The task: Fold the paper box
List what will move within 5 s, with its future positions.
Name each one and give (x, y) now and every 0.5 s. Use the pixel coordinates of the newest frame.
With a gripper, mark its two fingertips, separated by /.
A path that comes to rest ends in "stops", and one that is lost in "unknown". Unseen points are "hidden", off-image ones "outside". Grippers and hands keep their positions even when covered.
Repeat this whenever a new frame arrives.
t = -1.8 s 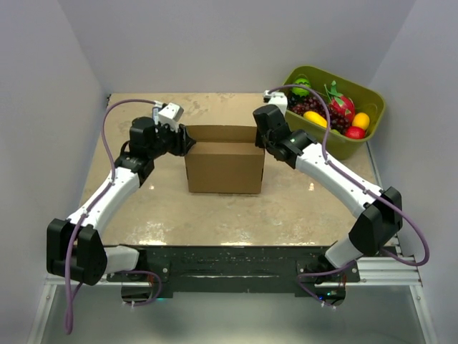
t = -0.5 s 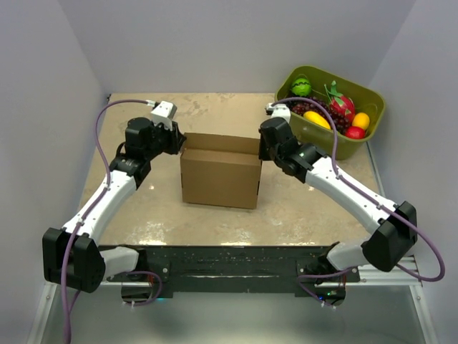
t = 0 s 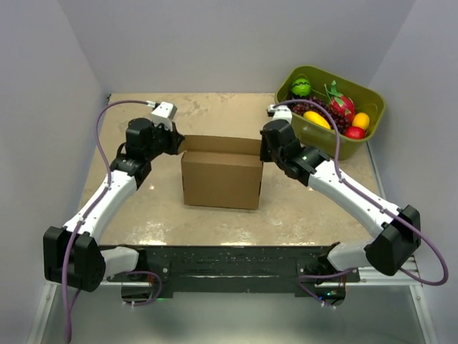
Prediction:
brown cardboard box: (222, 172) (230, 161) (233, 160) (234, 160) (236, 161) (244, 165) (254, 170) (258, 174) (258, 170) (256, 166) (246, 166)
robot's left gripper: (184, 136)/(184, 136) (191, 130)/(191, 130) (193, 132)/(193, 132) (194, 133)/(194, 133) (197, 135)/(197, 135) (204, 140)/(204, 140) (213, 143)/(213, 143) (213, 152)/(213, 152) (215, 146)/(215, 146) (214, 141)/(214, 141) (206, 136)/(206, 136)
robot's right gripper: (263, 147)/(263, 147) (271, 140)/(271, 140) (273, 141)/(273, 141) (273, 141)/(273, 141) (275, 142)/(275, 142) (271, 147)/(286, 148) (257, 140)/(281, 128) (241, 142)/(257, 124) (250, 160)/(262, 150) (231, 199)/(240, 190) (193, 210)/(202, 197)

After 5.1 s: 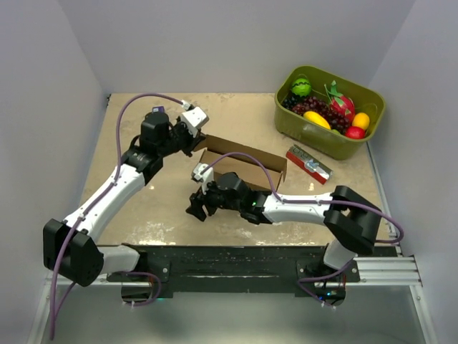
robot's left gripper: (205, 135)/(205, 135) (200, 136)/(200, 136) (201, 136)/(201, 136) (201, 136)/(201, 136) (202, 137)/(202, 137) (202, 137)/(202, 137) (197, 134)/(207, 144) (189, 131)/(205, 147) (194, 139)/(199, 144) (201, 143)/(201, 143) (202, 144)/(202, 144)
robot's right gripper: (187, 209)/(196, 196) (190, 188)/(203, 165) (238, 142)/(253, 120) (236, 136)/(245, 117) (236, 139)/(243, 122) (230, 150)/(236, 135) (233, 146)/(233, 145) (233, 146)/(234, 145) (233, 146)/(233, 145) (235, 143)/(235, 142) (235, 141)/(235, 141)

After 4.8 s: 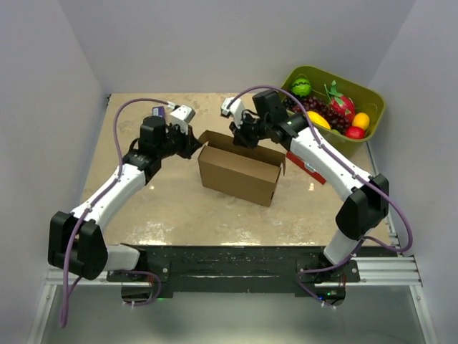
robot's left gripper: (201, 143)/(201, 143) (204, 146)/(204, 146) (206, 148)/(206, 148) (207, 148)/(207, 148) (207, 148)/(207, 148) (207, 148)/(207, 148) (206, 151)/(206, 151) (203, 153)/(203, 153) stops
robot's right gripper: (235, 142)/(235, 141) (236, 143)/(236, 142) (229, 159)/(240, 137) (226, 171)/(237, 148) (228, 175)/(239, 152) (230, 170)/(237, 155) (230, 170)/(237, 155) (229, 171)/(236, 155) (229, 173)/(238, 153) (236, 167)/(254, 146) (279, 159)/(304, 154)

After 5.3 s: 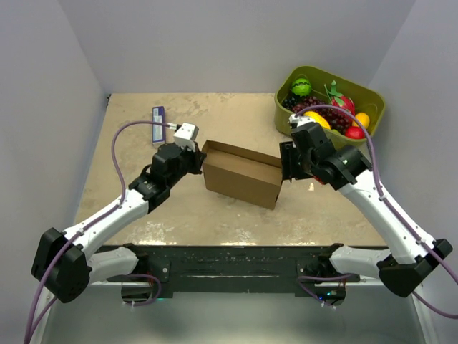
robot's right gripper: (284, 171)/(300, 168) (290, 183)/(293, 183) (288, 179)/(289, 179) (275, 176)/(287, 175) (283, 174)/(293, 173) (284, 174)/(287, 174) (285, 175)/(285, 175) (285, 175)/(285, 175) (285, 175)/(285, 175) (283, 180)/(284, 180) (283, 182)/(289, 182)

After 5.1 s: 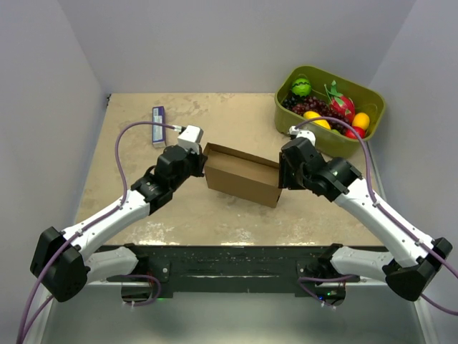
robot's left gripper: (207, 158)/(207, 158) (206, 158)/(206, 158) (207, 158)/(207, 158) (207, 158)/(207, 158) (206, 159)/(216, 164) (203, 161)/(213, 166) (203, 156)/(210, 159) (206, 157)/(206, 157) (204, 162)/(205, 162) (203, 148)/(212, 151) (207, 148)/(214, 150)

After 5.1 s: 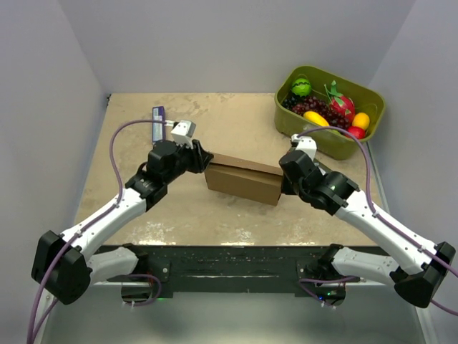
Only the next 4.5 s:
robot's left gripper: (207, 153)/(212, 154) (202, 158)/(208, 159) (202, 157)/(207, 158) (202, 157)/(207, 158) (203, 156)/(208, 157) (196, 151)/(209, 154) (194, 160)/(205, 162) (199, 165)/(203, 166) (202, 163)/(205, 163) (203, 162)/(205, 162)
robot's right gripper: (285, 181)/(285, 181) (271, 190)/(295, 189) (272, 169)/(291, 171) (278, 171)/(292, 172) (278, 176)/(286, 177) (279, 176)/(285, 177) (279, 176)/(285, 177) (279, 176)/(285, 177) (282, 175)/(293, 177) (283, 177)/(292, 179)

